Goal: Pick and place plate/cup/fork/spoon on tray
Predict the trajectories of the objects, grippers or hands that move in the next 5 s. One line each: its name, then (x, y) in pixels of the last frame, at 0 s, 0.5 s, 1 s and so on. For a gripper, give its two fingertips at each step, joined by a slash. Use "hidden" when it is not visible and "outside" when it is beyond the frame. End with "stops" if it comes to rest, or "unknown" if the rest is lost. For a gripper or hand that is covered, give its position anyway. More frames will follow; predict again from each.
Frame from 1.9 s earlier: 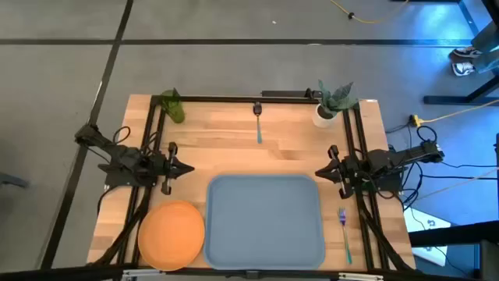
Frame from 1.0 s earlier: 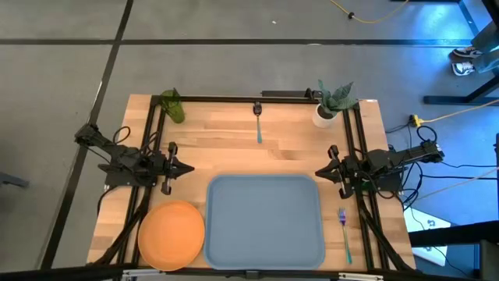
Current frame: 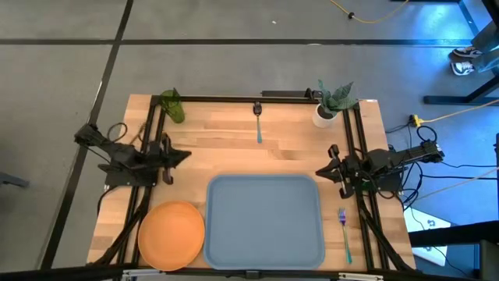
robot's left gripper: (191, 152)/(191, 152) (180, 126)/(180, 126) (180, 124)/(180, 124) (175, 129)/(175, 129) (173, 127)/(176, 128) (170, 102)/(174, 103) (178, 104)/(182, 105) (175, 99)/(179, 100) (176, 101)/(181, 102) stops
robot's right gripper: (316, 174)/(316, 172) (322, 161)/(322, 159) (326, 148)/(326, 147) (326, 148)/(326, 147) (326, 148)/(326, 146) (325, 148)/(326, 146) (325, 150)/(326, 148) stops

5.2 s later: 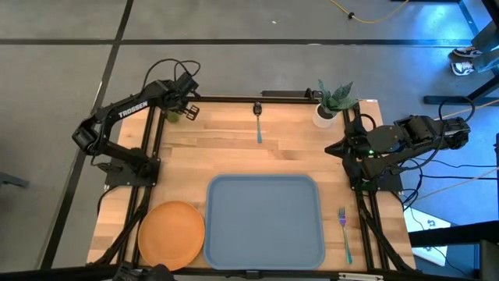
green textured cup: (171, 107) (188, 115) (202, 122) hidden hidden hidden (228, 190) (228, 190) (227, 190) hidden (227, 190)
robot's left gripper: (179, 106)/(180, 106) (190, 104)/(190, 104) (205, 146)/(205, 146) (223, 188)/(223, 188) (229, 201)/(229, 201) (230, 202)/(230, 202) (231, 203)/(230, 204) (230, 203)/(230, 205) (229, 197)/(229, 200) (230, 182)/(230, 184) (186, 203)/(186, 206)
robot's right gripper: (325, 152)/(325, 150) (325, 152)/(325, 150) (325, 156)/(325, 154) (324, 158)/(324, 157) (322, 169)/(322, 167) stops

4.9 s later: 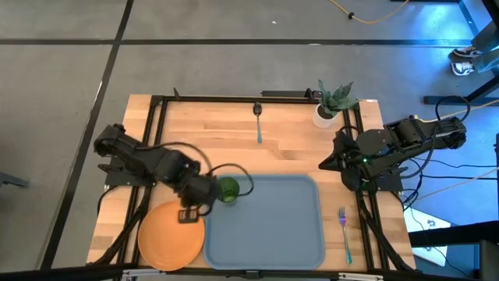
robot's left gripper: (194, 200)/(193, 203) (176, 201)/(176, 204) (171, 202)/(171, 204) (172, 200)/(172, 203) (173, 201)/(174, 203) (168, 204)/(171, 205) (169, 203)/(170, 206) (166, 201)/(167, 204) (162, 201)/(163, 203) stops

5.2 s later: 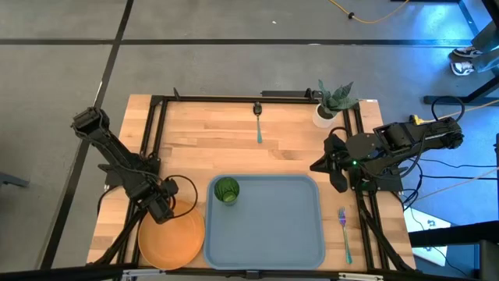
orange plate: (172, 234) (172, 235) (174, 234) (177, 229) (186, 209) (217, 198) (244, 206) (271, 213) (277, 220) (269, 225) (268, 225)
robot's left gripper: (162, 201)/(163, 204) (162, 204)/(163, 206) (163, 206)/(163, 207) (157, 201)/(157, 201) (161, 179)/(161, 179) (197, 167)/(197, 167) (240, 171)/(240, 171) (266, 179)/(266, 179) (271, 187)/(271, 187) (267, 193)/(267, 193) (270, 190)/(270, 192)
robot's right gripper: (310, 170)/(310, 168) (311, 170)/(311, 169) (311, 170)/(311, 169) (310, 170)/(311, 169) (311, 170)/(311, 169) (310, 167)/(310, 166) (318, 162)/(318, 161) (326, 146)/(326, 144) stops

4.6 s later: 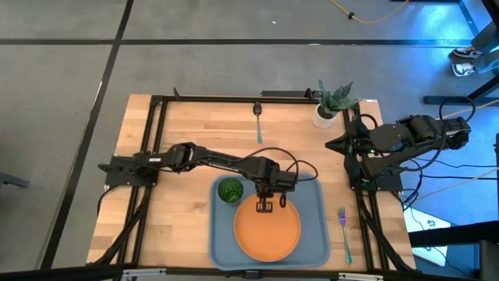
robot's left gripper: (267, 193)/(267, 193) (270, 189)/(270, 192) (278, 165)/(279, 168) (239, 154)/(239, 154) (215, 207)/(215, 207) (190, 224)/(190, 224) (191, 220)/(191, 220) (195, 202)/(195, 202) (197, 198)/(197, 198) stops
robot's right gripper: (325, 147)/(325, 145) (325, 146)/(325, 144) (325, 147)/(325, 146) (321, 164)/(321, 164) (333, 188)/(333, 188) (339, 199)/(339, 199) (347, 223)/(347, 223) (349, 229)/(350, 228) (344, 228)/(348, 226) (347, 220)/(349, 216) (342, 210)/(342, 205)

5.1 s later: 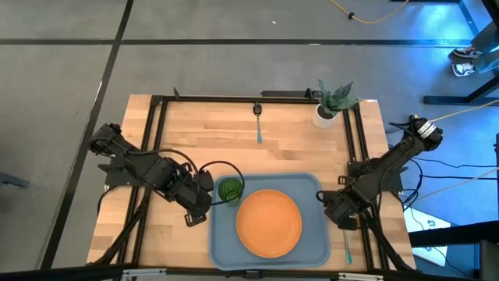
iridescent fork: (345, 235) (345, 235) (345, 235) (345, 236) (345, 237) (346, 241) (339, 241) (339, 230) (338, 213) (334, 209) (327, 212)
robot's right gripper: (342, 209)/(342, 204) (341, 209)/(342, 204) (343, 210)/(342, 206) (342, 212)/(341, 208) (344, 213)/(342, 209) (344, 214)/(344, 213) (341, 213)/(341, 213) (346, 206)/(346, 206) (350, 196)/(350, 196) (346, 191)/(346, 191) (334, 194)/(334, 194)

